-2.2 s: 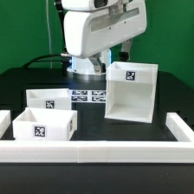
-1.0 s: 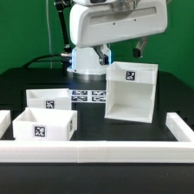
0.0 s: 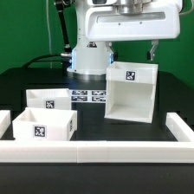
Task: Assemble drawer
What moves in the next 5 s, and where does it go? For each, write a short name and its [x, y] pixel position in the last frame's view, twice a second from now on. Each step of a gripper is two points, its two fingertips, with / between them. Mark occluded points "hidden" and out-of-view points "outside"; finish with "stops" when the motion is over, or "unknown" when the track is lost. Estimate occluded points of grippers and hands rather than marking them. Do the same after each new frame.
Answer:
white drawer cabinet: [132, 92] [132, 92] [132, 92] [132, 92] [129, 91] [126, 91] [124, 94] [125, 104] [128, 112] [129, 110] [136, 108]
gripper: [118, 59]/[147, 59] [124, 59]/[152, 60] [135, 65]/[163, 66] [136, 74]/[161, 75] [147, 74]/[151, 74] [148, 74]/[150, 74] [149, 77]/[151, 77] [152, 83]/[154, 83] [158, 90]/[160, 90] stops

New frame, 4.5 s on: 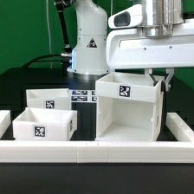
white drawer cabinet: [129, 110] [136, 108] [142, 107] [148, 108] [154, 111] [157, 114] stops
gripper: [160, 90]/[162, 90] [160, 90]/[162, 90] [163, 89]/[165, 89] [167, 92]/[168, 92] [170, 97]/[172, 97] [174, 99]/[175, 100] [172, 99]/[178, 101] [162, 74]/[189, 76] [155, 65]/[183, 65] [135, 68]/[171, 66] [126, 70]/[159, 65]

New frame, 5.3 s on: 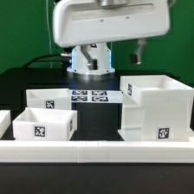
white drawer with knob: [45, 126] [45, 126] [45, 126] [45, 126] [45, 126] [45, 126] [43, 126] [39, 127] [39, 127] [43, 116] [49, 118]
gripper: [98, 68]/[131, 63] [69, 77]/[103, 73] [57, 88]/[90, 86] [41, 111]/[74, 109] [42, 111]/[74, 109] [49, 119]/[81, 119] [50, 128]/[82, 128] [63, 128]/[68, 128] [64, 128]/[66, 128] [66, 115]/[68, 115] [66, 115]/[67, 115]

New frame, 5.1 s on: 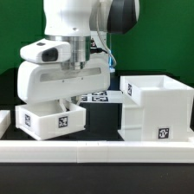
white drawer with knob: [50, 119] [57, 121] [66, 123] [77, 124] [79, 125] [67, 124] [79, 125] [90, 128] [99, 129] [106, 130] [113, 131]
gripper: [66, 116]/[67, 115] [65, 117]/[66, 116] [68, 117]/[68, 116] [69, 118]/[69, 117] [74, 119]/[74, 118] [59, 118]/[59, 118] [71, 120]/[71, 119] [81, 122]/[81, 122] [88, 124]/[88, 123] [97, 125]/[96, 124] [101, 126]/[101, 125]

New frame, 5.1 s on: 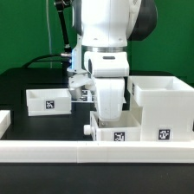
white drawer with knob: [114, 131] [115, 131] [114, 131] [114, 131] [112, 131] [112, 132] [113, 132] [115, 132] [107, 132] [97, 131] [101, 131]
gripper: [102, 126]/[102, 125] [103, 126]/[103, 125] [102, 126]/[102, 125] [105, 127]/[105, 126] [102, 127]/[102, 126] [102, 127]/[102, 126] [101, 127]/[101, 126] [102, 127]/[102, 126] [99, 127]/[99, 126] [88, 126]/[88, 126] [88, 127]/[88, 126]

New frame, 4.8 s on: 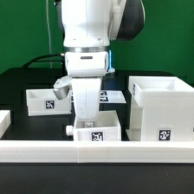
white drawer with knob: [97, 131] [107, 130] [111, 131] [116, 131] [118, 131] [117, 131] [118, 132] stops
gripper: [88, 127]/[88, 126] [98, 125]/[99, 125] [101, 125]/[101, 125] [105, 125]/[104, 125] [106, 126]/[105, 125] [106, 126]/[106, 125] [107, 127]/[107, 126] [106, 127]/[106, 126] [110, 130]/[108, 122] [106, 116]/[103, 106] [88, 113]/[85, 102]

